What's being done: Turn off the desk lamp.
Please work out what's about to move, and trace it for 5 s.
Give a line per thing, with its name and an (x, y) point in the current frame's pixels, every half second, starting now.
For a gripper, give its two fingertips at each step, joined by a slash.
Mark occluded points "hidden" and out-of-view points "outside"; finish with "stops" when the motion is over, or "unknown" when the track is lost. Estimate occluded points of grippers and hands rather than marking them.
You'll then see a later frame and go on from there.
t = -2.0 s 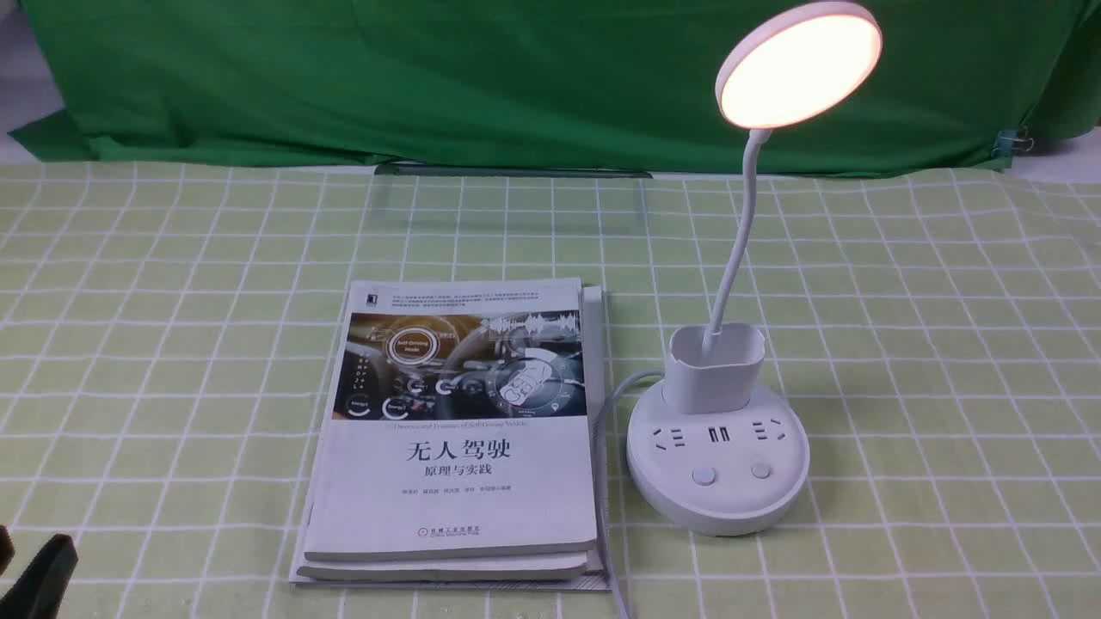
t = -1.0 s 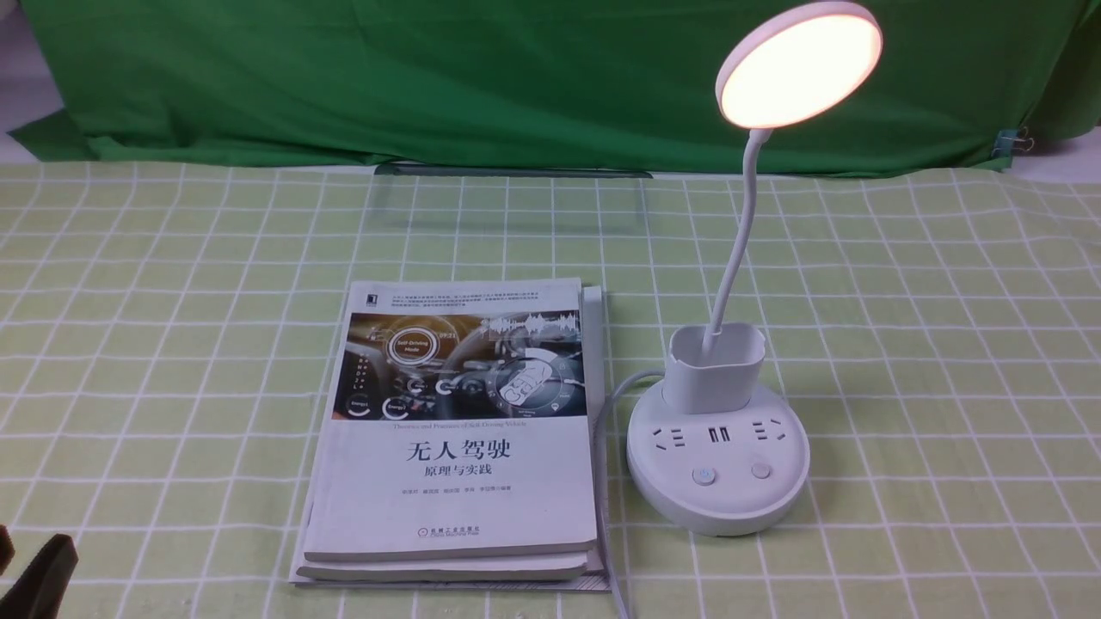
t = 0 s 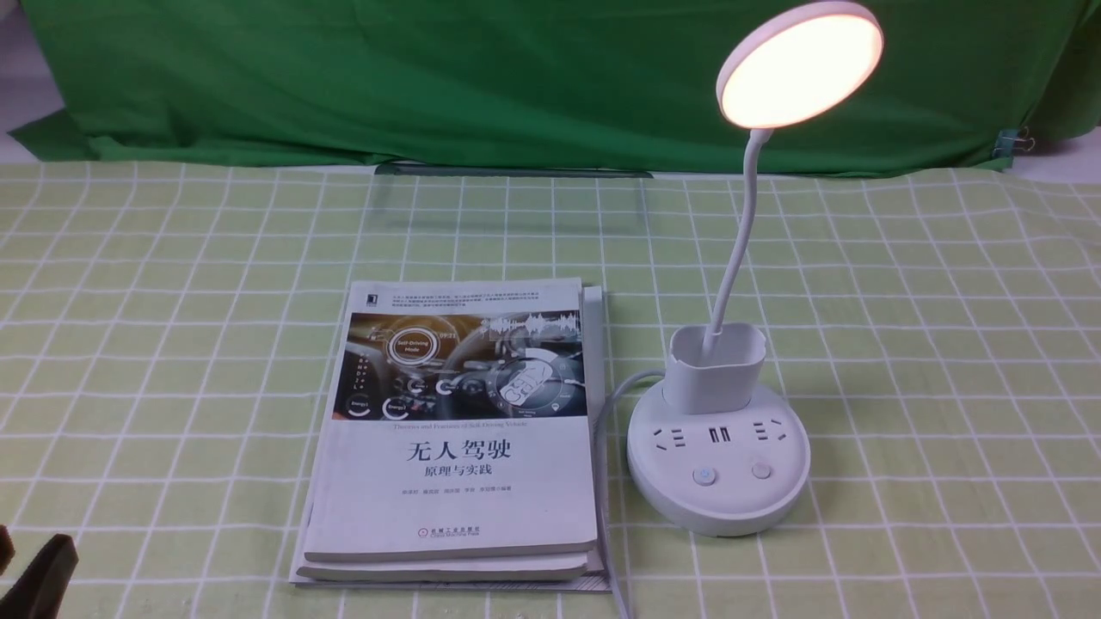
robot's right gripper: outside outside (1025, 432)/(1032, 432) (777, 420)/(782, 418) (742, 410)/(747, 408) (740, 422)/(745, 420) (743, 404)/(748, 402) (741, 421)/(746, 419) (746, 389)/(751, 388) (742, 421)/(747, 419) (863, 440)/(869, 437)

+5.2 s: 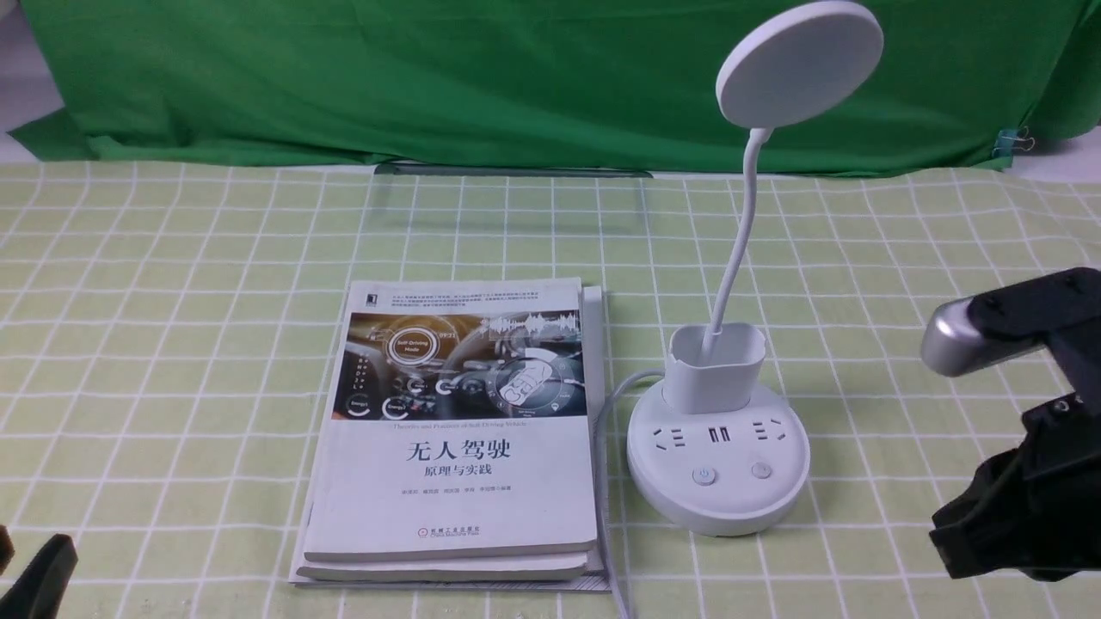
robot's right gripper: (927, 465)/(935, 462) (1040, 390)/(1047, 387) outside outside outside outside outside outside outside stops

